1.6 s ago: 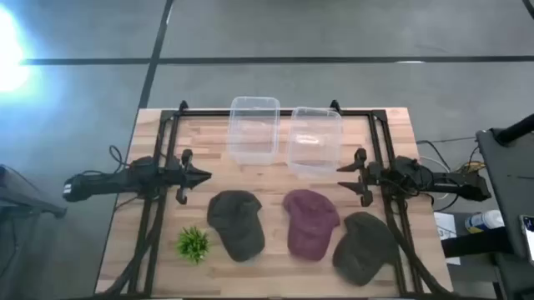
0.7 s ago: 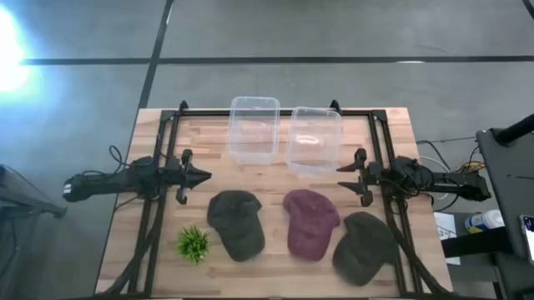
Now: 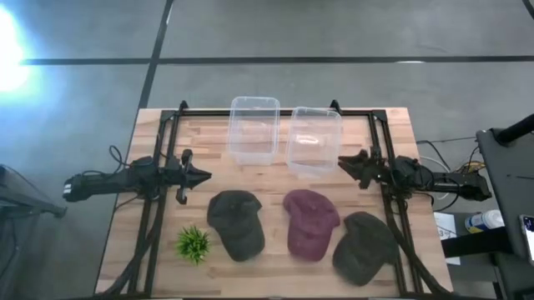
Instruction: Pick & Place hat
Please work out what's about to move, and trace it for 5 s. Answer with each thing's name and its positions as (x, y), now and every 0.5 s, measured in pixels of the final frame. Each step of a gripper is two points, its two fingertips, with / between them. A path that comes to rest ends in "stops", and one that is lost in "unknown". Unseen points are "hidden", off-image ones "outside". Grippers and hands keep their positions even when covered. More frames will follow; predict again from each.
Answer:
maroon cap: (310, 223) (310, 223) (310, 223) (310, 223) (310, 223) (311, 222) (313, 220) (315, 217) stops
robot's right gripper: (338, 163)/(338, 158) (340, 169)/(337, 168) (342, 188)/(336, 188) (327, 247)/(332, 241) (324, 268)/(328, 256) (308, 271)/(310, 258) (301, 265)/(303, 254) (301, 258)/(302, 247) (296, 254)/(300, 243) (305, 219)/(316, 215) (297, 216)/(308, 213)

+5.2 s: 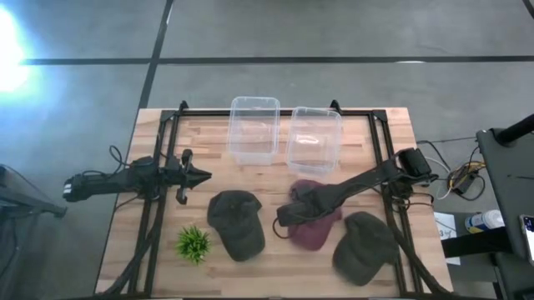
maroon cap: (314, 213) (312, 213) (307, 187) (303, 160) (300, 140) (305, 145) stops
dark grey cap: (237, 224) (237, 224) (237, 224) (237, 224) (237, 224) (237, 224) (237, 224) (236, 221) (233, 214) (232, 209) (229, 206)
robot's left gripper: (211, 176)/(211, 177) (211, 176)/(211, 177) (211, 176)/(211, 177) (211, 176)/(211, 177) (211, 176)/(211, 177) (211, 176)/(210, 176) (209, 172)/(209, 172) (211, 190)/(211, 190) (211, 195)/(211, 196) (214, 201)/(214, 201) (215, 202)/(215, 203)
robot's right gripper: (292, 216)/(301, 214) (296, 216)/(297, 216) (303, 146)/(303, 146) (296, 129)/(296, 129) (299, 132)/(299, 133) (301, 134)/(308, 133) (283, 206)/(289, 203) (251, 260)/(259, 262) (241, 249)/(247, 252) (245, 240)/(253, 243) (246, 225)/(254, 228)

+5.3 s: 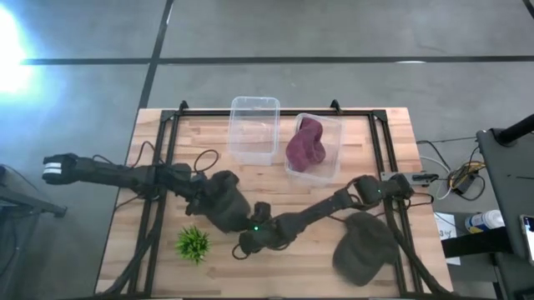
dark grey cap: (224, 203) (223, 198) (232, 185) (249, 149) (254, 122) (255, 130) stops
dark grey cap: (365, 248) (365, 248) (365, 248) (365, 248) (365, 248) (365, 248) (365, 248) (356, 251) (334, 246) (288, 212) (279, 214)
robot's left gripper: (216, 205)/(216, 205) (219, 205)/(219, 206) (220, 194)/(219, 194) (198, 168)/(198, 169) (208, 166)/(207, 167) (213, 173)/(212, 173) (216, 174)/(215, 175) (223, 179)/(223, 180) (220, 185)/(220, 186) (219, 201)/(219, 202) (223, 202)/(223, 203)
robot's right gripper: (235, 218)/(241, 220) (233, 206)/(236, 206) (240, 204)/(240, 204) (266, 141)/(266, 141) (257, 130)/(258, 130) (272, 123)/(281, 121) (304, 200)/(315, 194) (352, 250)/(365, 247) (310, 247)/(320, 249) (264, 190)/(270, 192) (277, 216)/(287, 215)

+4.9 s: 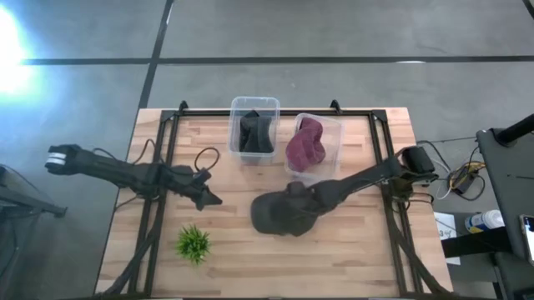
dark grey cap: (284, 212) (263, 221) (255, 217) (250, 209) (245, 201) (243, 172) (243, 139) (244, 127) stops
robot's left gripper: (223, 202)/(223, 202) (224, 204)/(225, 205) (221, 202)/(224, 205) (228, 203)/(231, 206) (231, 204)/(231, 204) (221, 176)/(221, 176) (221, 129)/(221, 129) (237, 130)/(237, 130) (244, 135)/(244, 135) (245, 132)/(249, 138) (239, 117)/(244, 124)
robot's right gripper: (280, 212)/(290, 211) (248, 227)/(257, 226) (239, 222)/(248, 222) (231, 213)/(240, 214) (228, 206)/(236, 204) (265, 176)/(274, 173) (273, 176)/(283, 175) (275, 182)/(285, 180) (278, 187)/(288, 185) (279, 191)/(289, 188) (281, 191)/(291, 187)

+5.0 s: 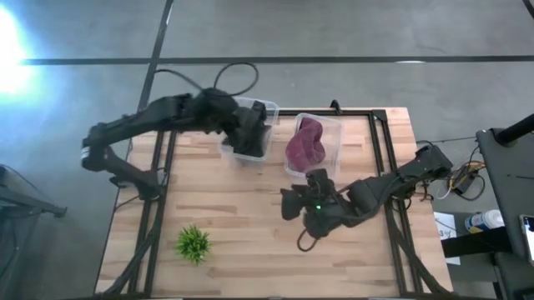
robot's left gripper: (239, 117)/(244, 124) (231, 161)/(227, 168) (209, 163)/(201, 170) (203, 174)/(194, 180) (197, 185)/(187, 191) (193, 190)/(184, 196) (195, 189)/(185, 196) (192, 192)/(183, 199) (174, 193)/(164, 200) (156, 205)/(145, 211) (157, 221)/(147, 225)
robot's right gripper: (281, 191)/(291, 187) (295, 205)/(301, 198) (316, 184)/(319, 180) (339, 167)/(340, 161) (331, 183)/(330, 178) (337, 179)/(336, 175) (338, 184)/(337, 179) (335, 187)/(335, 182) stops

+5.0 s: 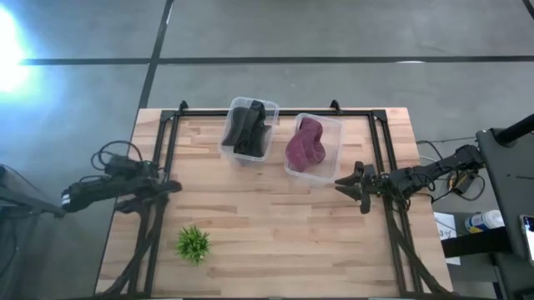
robot's left gripper: (157, 221)/(147, 225) (161, 206)/(152, 214) (194, 173)/(190, 182) (210, 171)/(208, 180) (210, 179)/(208, 188) stops

